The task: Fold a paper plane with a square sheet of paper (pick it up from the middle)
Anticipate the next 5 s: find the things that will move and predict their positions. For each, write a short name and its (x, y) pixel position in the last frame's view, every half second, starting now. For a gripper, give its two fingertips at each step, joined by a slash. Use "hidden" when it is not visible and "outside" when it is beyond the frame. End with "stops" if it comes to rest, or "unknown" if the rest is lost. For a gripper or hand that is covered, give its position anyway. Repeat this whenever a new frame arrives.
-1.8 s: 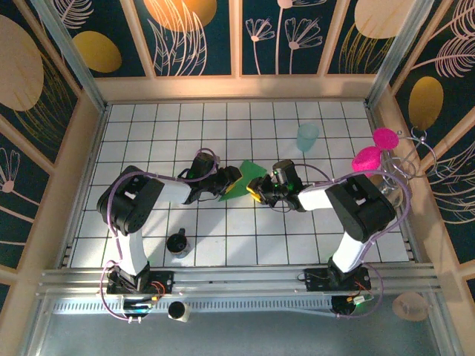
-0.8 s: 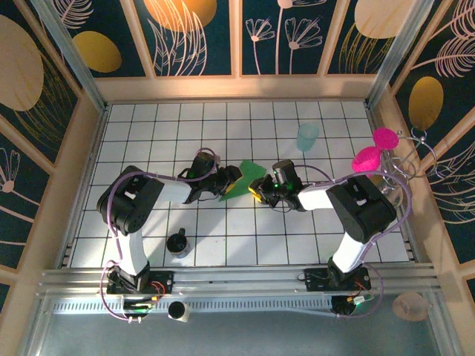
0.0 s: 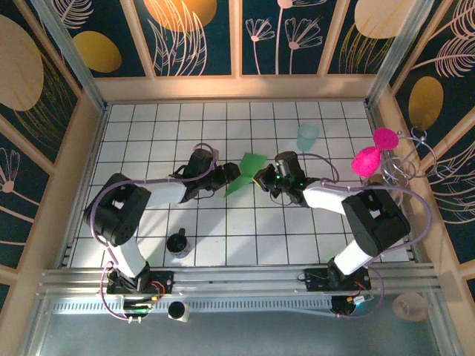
green folded paper: (248, 172) (250, 170) (250, 171) (251, 172) (252, 174) (255, 176) (257, 178) (259, 181) (260, 184) stops
robot's left gripper: (228, 179)/(239, 172) (225, 174)/(241, 177) (234, 179)/(246, 189) (238, 180)/(247, 190) (239, 182)/(246, 189) (241, 184)/(244, 188) (245, 193)/(247, 194) (249, 196)/(250, 196) (254, 195)/(254, 195) (253, 198)/(253, 198) (252, 199)/(252, 199)
robot's right gripper: (254, 178)/(254, 178) (257, 175)/(257, 176) (258, 175)/(258, 175) (258, 177)/(258, 177) (257, 178)/(257, 178) (256, 175)/(260, 182) (267, 168)/(273, 178) (274, 168)/(282, 179) (270, 172)/(280, 180) (267, 178)/(278, 184) (261, 184)/(273, 189)

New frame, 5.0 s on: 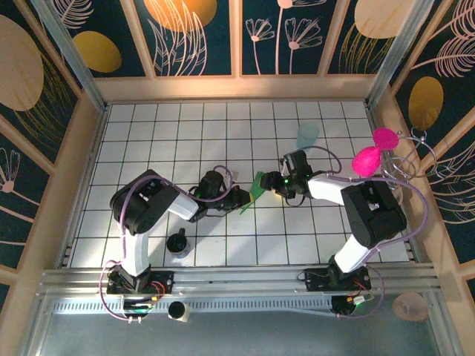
robot's left gripper: (252, 199)/(252, 199) (251, 201)/(252, 200) (245, 200)/(250, 198) (241, 196)/(248, 195) (245, 193)/(254, 200) (242, 197)/(252, 206) (244, 198)/(250, 203) (248, 200)/(251, 202) stops

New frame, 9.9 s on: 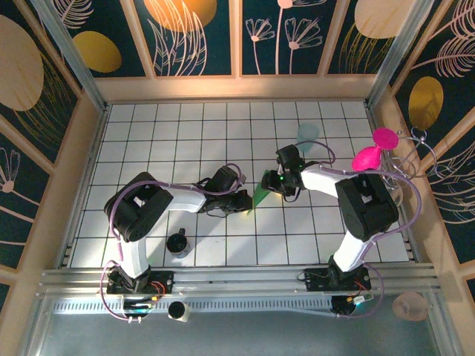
robot's left gripper: (251, 207)/(252, 206) (251, 206)/(252, 206) (251, 206)/(252, 206) (251, 206)/(252, 206) (251, 206)/(252, 206) (251, 206)/(253, 206) (250, 206)/(252, 205) (250, 205)/(252, 205) (250, 205)/(251, 205) (247, 192)/(250, 192) (260, 192)/(261, 192)
robot's right gripper: (265, 187)/(275, 190) (268, 179)/(278, 182) (259, 188)/(264, 190) (259, 182)/(265, 183) (256, 184)/(259, 185) (261, 184)/(263, 185) stops

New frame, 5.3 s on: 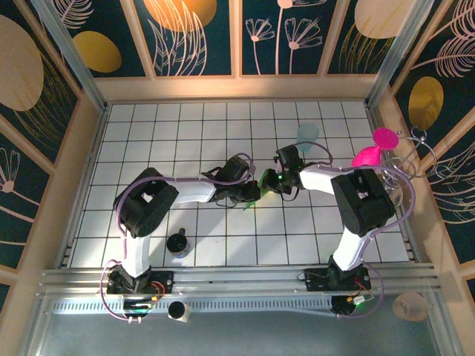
robot's left gripper: (258, 196)/(259, 196) (257, 199)/(257, 199) (254, 201)/(254, 201) (249, 206)/(250, 206) (245, 209)/(246, 209) (244, 206)/(244, 206) (252, 197)/(253, 197) (250, 197)/(250, 197) stops
robot's right gripper: (264, 186)/(266, 187) (264, 186)/(266, 187) (263, 186)/(265, 187) (263, 186)/(265, 186) (263, 186)/(264, 186) (262, 186)/(264, 186) (262, 185)/(264, 186) (261, 183)/(263, 184) (260, 186)/(261, 187) (262, 186)/(263, 186) (272, 176)/(272, 176)

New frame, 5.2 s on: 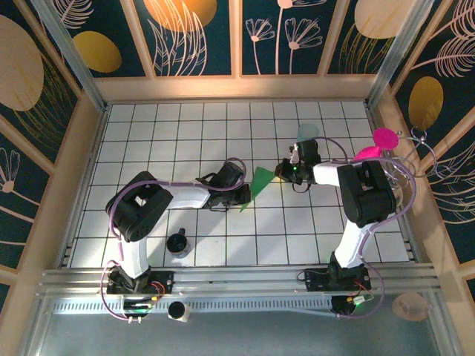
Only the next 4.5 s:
green folded paper: (258, 183) (259, 183) (259, 183) (258, 183) (257, 184) (256, 184) (248, 182) (235, 178) (230, 178) (235, 185)
robot's left gripper: (247, 198)/(247, 198) (246, 197)/(247, 197) (220, 172)/(236, 169) (195, 182)/(217, 176) (191, 183)/(214, 178) (191, 183)/(214, 179) (186, 181)/(208, 175) (186, 177)/(205, 168) (186, 180)/(201, 171) (211, 190)/(220, 184)
robot's right gripper: (276, 172)/(276, 172) (284, 159)/(287, 161) (264, 171)/(276, 176) (248, 176)/(263, 181) (255, 182)/(266, 186) (260, 185)/(267, 188) (265, 180)/(266, 180) (235, 160)/(235, 160) (236, 172)/(236, 172) (245, 180)/(245, 180)

